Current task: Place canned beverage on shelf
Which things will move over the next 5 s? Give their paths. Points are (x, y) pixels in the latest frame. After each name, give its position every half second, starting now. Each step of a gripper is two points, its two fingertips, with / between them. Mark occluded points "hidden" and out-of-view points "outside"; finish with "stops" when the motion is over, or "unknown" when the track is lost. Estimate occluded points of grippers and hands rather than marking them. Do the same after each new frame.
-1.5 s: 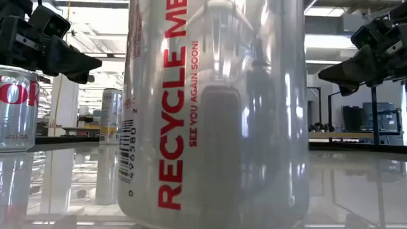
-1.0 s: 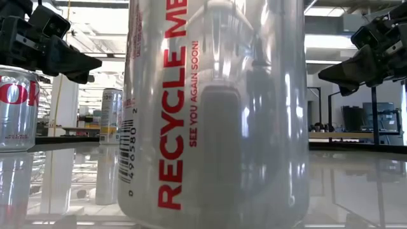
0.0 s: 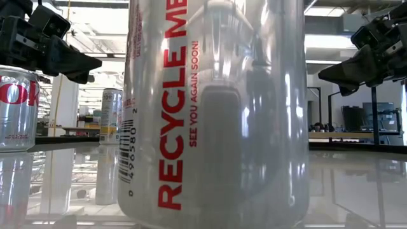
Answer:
robot's left gripper: (98, 64)/(98, 64) (98, 64)/(98, 64) (98, 64)/(98, 64) (98, 64)/(98, 64) (98, 64)/(98, 64) (104, 52)/(104, 52) (111, 36)/(111, 36) (126, 44)/(126, 44) (118, 40)/(113, 35) (101, 60)/(83, 40) (101, 59)/(80, 40)
robot's right gripper: (319, 78)/(317, 80) (319, 78)/(317, 80) (319, 78)/(317, 80) (319, 78)/(317, 80) (317, 69)/(315, 72) (316, 45)/(314, 48) (295, 5)/(293, 9) outside (200, 11)/(201, 19) (205, 28)/(209, 40) outside

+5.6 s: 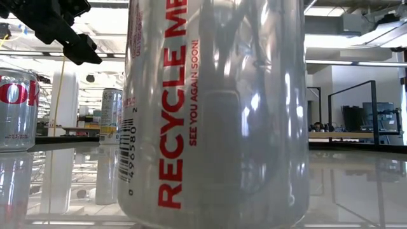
silver Diet Coke can: (215, 102) (215, 102) (215, 102) (215, 102) (223, 101) (221, 100) (220, 99) (220, 99) (220, 99) (222, 90) (243, 67)
robot's left gripper: (100, 60)/(80, 41) (100, 60)/(80, 41) (102, 61)/(84, 44) (102, 62)/(85, 45) stops
robot's right gripper: outside outside outside outside outside outside/(157, 1) outside outside outside outside/(185, 21) outside

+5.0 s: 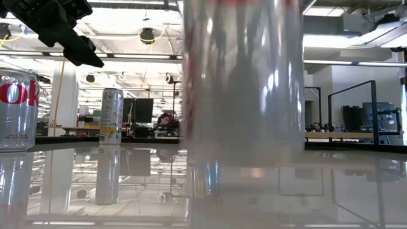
silver Diet Coke can: (243, 67) (269, 33) (248, 69) (235, 97) (234, 110) stops
robot's left gripper: (103, 64)/(87, 47) (103, 64)/(87, 47) (103, 64)/(89, 49) (104, 67)/(92, 53) (104, 67)/(92, 53) (104, 67)/(92, 54) (104, 67)/(92, 54) (93, 46)/(79, 22) (43, 67)/(37, 58) (33, 73)/(21, 66) (30, 73)/(16, 65)
robot's right gripper: outside outside (244, 53)/(242, 56) (230, 80)/(232, 82) (231, 98)/(232, 99) (231, 98)/(232, 100) (225, 73)/(227, 78) (241, 5)/(237, 24) outside outside/(278, 24) outside/(277, 22)

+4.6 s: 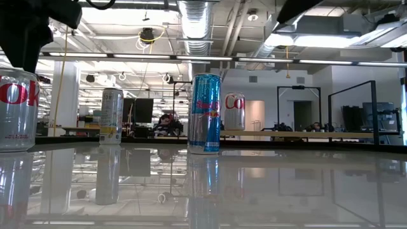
silver Diet Coke can: (14, 109) (14, 109) (14, 109) (41, 97) (110, 67) (178, 37) (203, 54) (216, 83) (218, 98) stops
robot's left gripper: (32, 73)/(19, 66) (30, 73)/(16, 65) (22, 88)/(5, 83) (22, 88)/(6, 83) (87, 38)/(69, 12) (172, 0)/outside (235, 49)/(223, 27) (235, 50)/(219, 23) (238, 50)/(222, 25) (195, 24)/outside outside
robot's right gripper: outside/(278, 25) outside/(274, 17) outside/(278, 6) outside/(280, 5) outside/(297, 8) outside/(322, 10) outside/(322, 11) (341, 0)/(324, 13) outside/(323, 12) outside/(321, 9) outside/(304, 7)

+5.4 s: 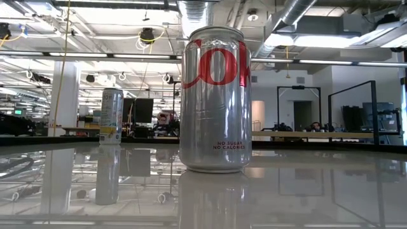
silver Diet Coke can: (216, 100) (216, 100) (216, 100) (215, 100) (215, 99) (225, 93) (236, 87) (239, 91) (237, 106) (239, 107) (241, 107)
robot's left gripper: outside (84, 16)/outside (81, 27)/(56, 2) (77, 33)/(53, 8) stops
robot's right gripper: outside outside/(190, 12) (212, 1)/(207, 40) (214, 26)/(212, 56) (208, 40)/(207, 68) (256, 13)/(245, 35) (246, 32)/(243, 40) (235, 73)/(235, 77) (234, 85)/(234, 89) (236, 87)/(236, 90) (237, 87)/(238, 92)

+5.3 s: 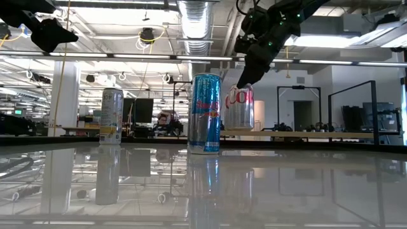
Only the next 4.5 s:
robot's right gripper: (238, 88)/(239, 92) (234, 83)/(235, 86) (241, 54)/(243, 61) outside/(275, 7) outside outside (226, 43)/(231, 59) (206, 18)/(217, 41) (189, 47)/(208, 55) (193, 68)/(212, 74)

